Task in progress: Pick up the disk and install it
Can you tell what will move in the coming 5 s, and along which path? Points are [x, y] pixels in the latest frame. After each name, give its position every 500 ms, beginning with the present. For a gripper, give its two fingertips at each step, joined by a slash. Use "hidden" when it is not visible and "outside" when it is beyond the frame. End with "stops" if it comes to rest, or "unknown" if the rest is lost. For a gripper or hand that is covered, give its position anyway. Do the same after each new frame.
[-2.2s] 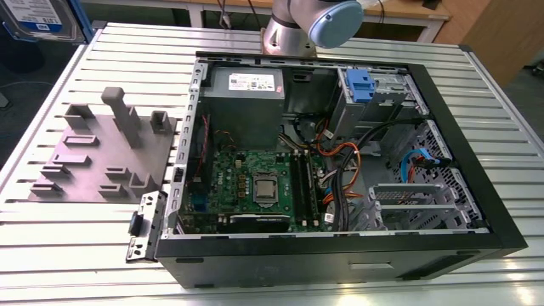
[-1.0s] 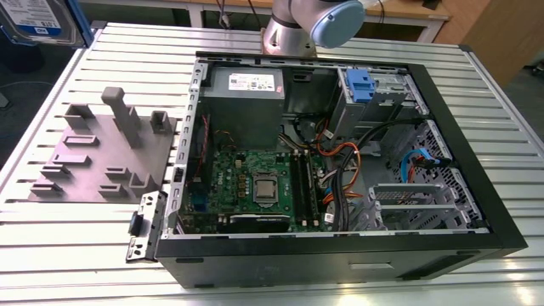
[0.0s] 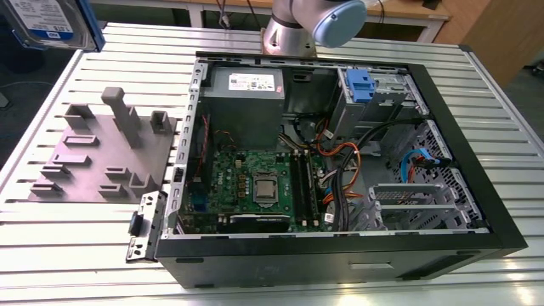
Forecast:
hard drive in blue caddy: [46, 8] [46, 10] [47, 12] [47, 12] [48, 12] [51, 12] [52, 12] [54, 12] [55, 13] stops

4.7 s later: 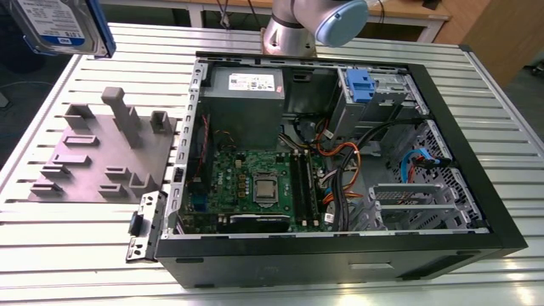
hard drive in blue caddy: [58, 13] [59, 13] [60, 13] [60, 13] [59, 14] [58, 15] [58, 16] [61, 17] [65, 17] [68, 17] [72, 17]

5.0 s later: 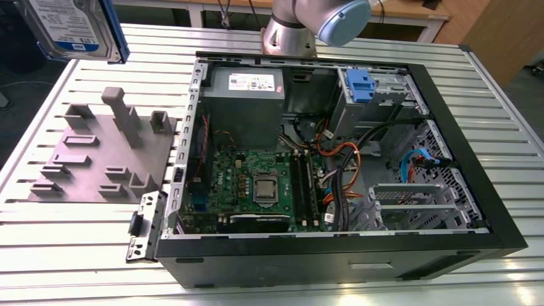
hard drive in blue caddy: [72, 17] [75, 18] [76, 18] [76, 18] [76, 18] [76, 19] [76, 22] [80, 23] [86, 24] [89, 24] [92, 25]

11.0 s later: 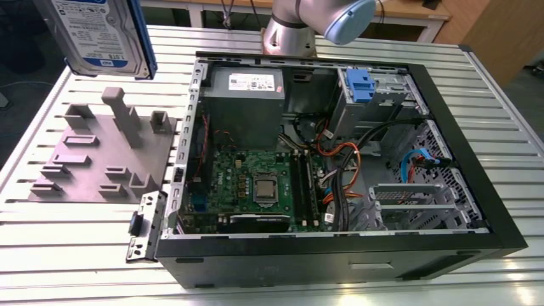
hard drive in blue caddy: [100, 31] [102, 33] [103, 34] [104, 35] [105, 36] [109, 37] [110, 39] [116, 40] [120, 41] stops

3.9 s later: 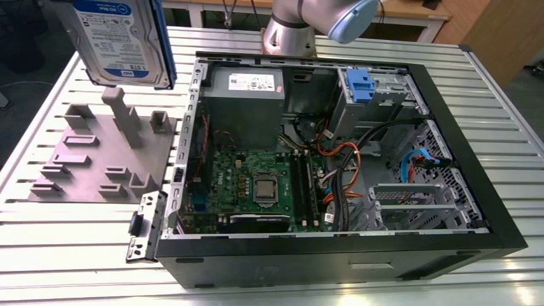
hard drive in blue caddy: [120, 41] [121, 41] [123, 41] [125, 41] [129, 41] [132, 42] [135, 42] [137, 42] [138, 42] [141, 42] [145, 42]
gripper: outside outside outside outside outside outside outside/[91, 0] outside/[91, 0] outside/[93, 0] outside/[97, 1] outside/[102, 1]

